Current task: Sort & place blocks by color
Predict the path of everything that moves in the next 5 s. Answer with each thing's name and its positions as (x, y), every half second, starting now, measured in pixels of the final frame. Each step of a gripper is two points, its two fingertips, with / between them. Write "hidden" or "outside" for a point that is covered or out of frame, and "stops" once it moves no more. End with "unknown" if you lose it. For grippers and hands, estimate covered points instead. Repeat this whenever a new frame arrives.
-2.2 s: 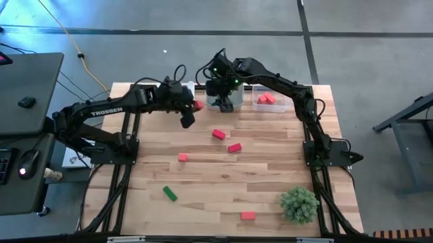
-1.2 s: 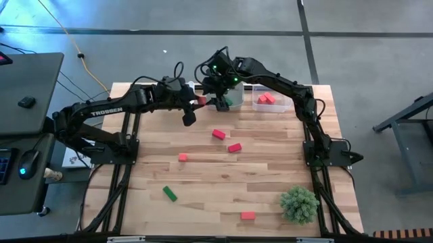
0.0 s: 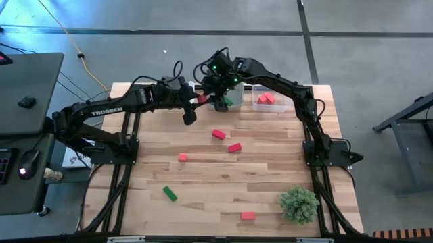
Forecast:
salmon pink block: (202, 99) (209, 96) hidden hidden hidden (267, 86) (275, 90) (275, 95) (276, 95) stops
robot's left gripper: (202, 97)/(204, 104) (200, 94)/(203, 104) (197, 89)/(201, 99) (197, 89)/(201, 99) (197, 89)/(201, 99) (197, 89)/(201, 98) (197, 89)/(201, 98) (198, 88)/(202, 97) (198, 88)/(202, 97) (196, 90)/(200, 99) (189, 100)/(194, 108)
robot's right gripper: (205, 102)/(204, 97) (210, 100)/(211, 95) (224, 92)/(226, 88) (247, 87)/(250, 83) (259, 91)/(262, 88) (267, 87)/(270, 84) (273, 94)/(276, 92) (274, 96)/(277, 94) (273, 97)/(278, 92) (271, 93)/(276, 88) (262, 83)/(268, 78)

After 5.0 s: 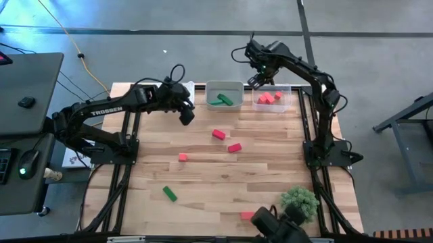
red rectangular block: (219, 134) (219, 134) (219, 134) (219, 134) (219, 134) (219, 134) (218, 134) (218, 134) (218, 134) (214, 132) (209, 126)
robot's left gripper: (189, 100)/(194, 108) (186, 112)/(190, 120) (181, 123)/(183, 132) (179, 136)/(181, 145) (178, 147)/(179, 157) (178, 148)/(179, 158) (178, 148)/(179, 158) (178, 148)/(179, 158) (178, 148)/(179, 158) (179, 144)/(180, 154) (179, 133)/(182, 142)
robot's right gripper: (262, 83)/(268, 78) (250, 91)/(256, 87) (238, 111)/(244, 106) (230, 120)/(235, 114) (221, 123)/(227, 116) (220, 130)/(225, 124) (220, 137)/(224, 130) (218, 137)/(222, 130) (221, 140)/(225, 133) (222, 140)/(224, 137) (215, 131)/(216, 127)

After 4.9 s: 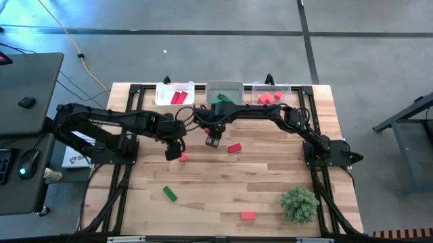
red rectangular block: (210, 130) (207, 116) (207, 107) (205, 103) (199, 99) (194, 92) (189, 90) stops
robot's left gripper: (179, 135)/(181, 145) (179, 124)/(182, 133) (184, 114)/(189, 120) (182, 102)/(189, 104) (184, 96)/(191, 97) (185, 92)/(191, 92) (186, 91)/(192, 90) (188, 90)/(191, 89) stops
robot's right gripper: (215, 135)/(217, 131) (209, 117)/(211, 113) (213, 110)/(214, 106) (211, 105)/(210, 100) (204, 101)/(204, 97) (199, 95)/(199, 90) (195, 95)/(195, 90) (194, 93)/(195, 89) (195, 93)/(195, 88) (196, 91)/(196, 86) (197, 93)/(198, 83)

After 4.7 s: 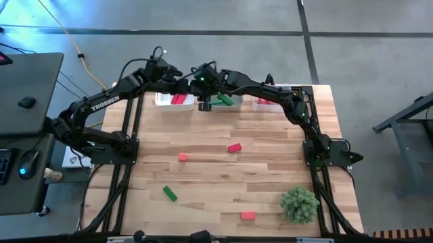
red rectangular block: (187, 90) (186, 91) (183, 92) (176, 98) (173, 101) (172, 102) (171, 103) stops
robot's left gripper: (190, 90)/(193, 90) (188, 88)/(191, 89) (177, 87)/(181, 88) (174, 90)/(178, 92) (176, 96)/(179, 98) (177, 98)/(180, 100) (175, 97)/(180, 100) (175, 94)/(180, 99) (171, 91)/(177, 96) (169, 97)/(175, 101) (167, 119)/(171, 125)
robot's right gripper: (196, 92)/(197, 86) (199, 91)/(200, 81) (203, 91)/(206, 82) (203, 106)/(207, 98) (202, 115)/(207, 108) (206, 125)/(211, 117) (205, 128)/(211, 121) (205, 130)/(211, 123) (202, 135)/(206, 127) (198, 136)/(201, 127) (209, 140)/(211, 131)

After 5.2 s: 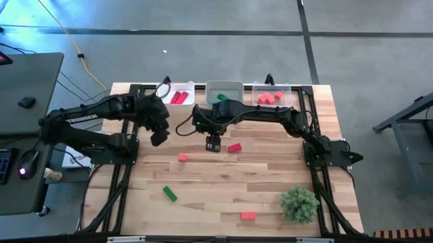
salmon pink block: (183, 157) (183, 157) (183, 157) (184, 158) (185, 158) hidden hidden hidden (181, 132) (179, 124) (179, 121)
robot's left gripper: (167, 126)/(169, 133) (169, 138)/(170, 147) (178, 147)/(177, 156) (182, 151)/(181, 160) (182, 153)/(181, 161) (182, 155)/(182, 161) (183, 154)/(182, 159) (183, 142)/(182, 146) (181, 130)/(181, 135) (179, 122)/(179, 127) (180, 118)/(180, 123)
robot's right gripper: (211, 141)/(212, 132) (212, 141)/(214, 132) (220, 140)/(221, 131) (222, 139)/(224, 130) (222, 139)/(223, 130) (221, 139)/(223, 130) (221, 139)/(223, 130) (219, 138)/(222, 130) (203, 135)/(206, 126) (188, 130)/(189, 121) (182, 126)/(182, 116)

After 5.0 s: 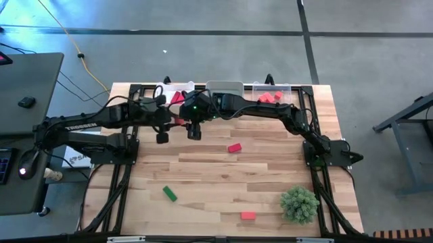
salmon pink block: (179, 121) (180, 120) (180, 120) (180, 119) (186, 122) (194, 124) hidden hidden hidden hidden hidden
robot's left gripper: (180, 118)/(180, 123) (182, 116)/(183, 121) (182, 117)/(182, 122) (182, 117)/(182, 122) (182, 115)/(182, 123) (181, 112)/(182, 121) (181, 112)/(182, 121) (181, 112)/(182, 121) (181, 111)/(182, 120) (179, 109)/(182, 118) (178, 102)/(182, 111)
robot's right gripper: (182, 126)/(182, 116) (182, 124)/(183, 114) (182, 123)/(183, 115) (181, 122)/(182, 117) (187, 123)/(188, 119) (206, 127)/(208, 122) (223, 124)/(225, 120) (226, 119)/(228, 115) (249, 115)/(250, 111) (265, 106)/(269, 102) (271, 95)/(275, 93)

